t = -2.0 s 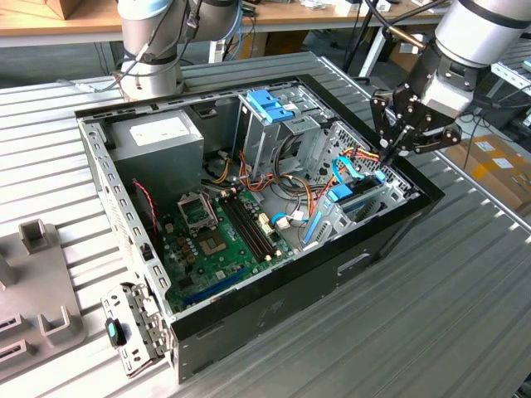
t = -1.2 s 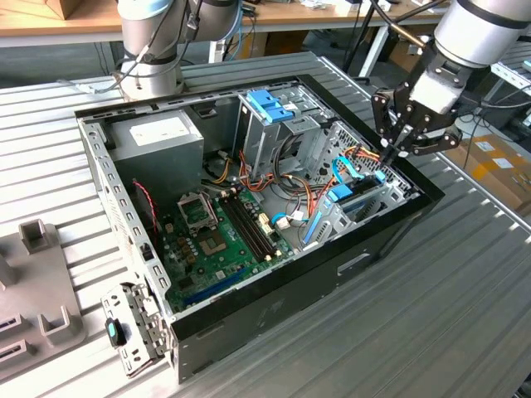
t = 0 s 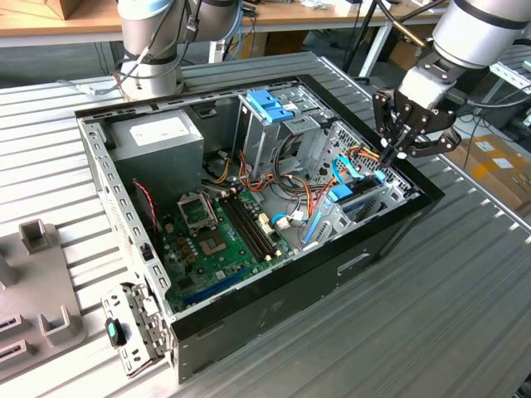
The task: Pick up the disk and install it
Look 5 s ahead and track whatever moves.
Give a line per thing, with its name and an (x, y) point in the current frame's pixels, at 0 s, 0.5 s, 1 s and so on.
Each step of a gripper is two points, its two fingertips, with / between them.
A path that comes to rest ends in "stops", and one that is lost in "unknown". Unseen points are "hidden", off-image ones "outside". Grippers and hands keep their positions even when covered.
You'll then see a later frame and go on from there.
black SATA power connector: (382, 164) (380, 165) (380, 165) (380, 166) (379, 167) (377, 168) (376, 169) (374, 171) stops
gripper: (388, 158)/(391, 161) (387, 159)/(390, 162) (387, 160)/(390, 163) (386, 161)/(389, 164) (386, 161)/(389, 164) (385, 162)/(389, 164) (382, 163)/(385, 166) (380, 164)/(383, 167) (378, 166)/(381, 169) stops

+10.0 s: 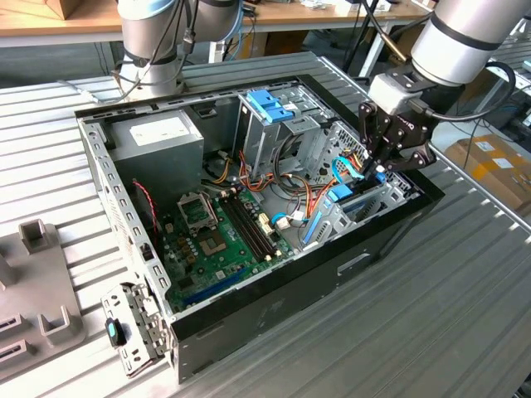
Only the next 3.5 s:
gripper: (369, 171)/(372, 174) (369, 172)/(372, 175) (368, 174)/(370, 177) (367, 174)/(370, 177) (366, 173)/(371, 179) (365, 170)/(374, 179) (369, 163)/(379, 172) (373, 156)/(383, 165)

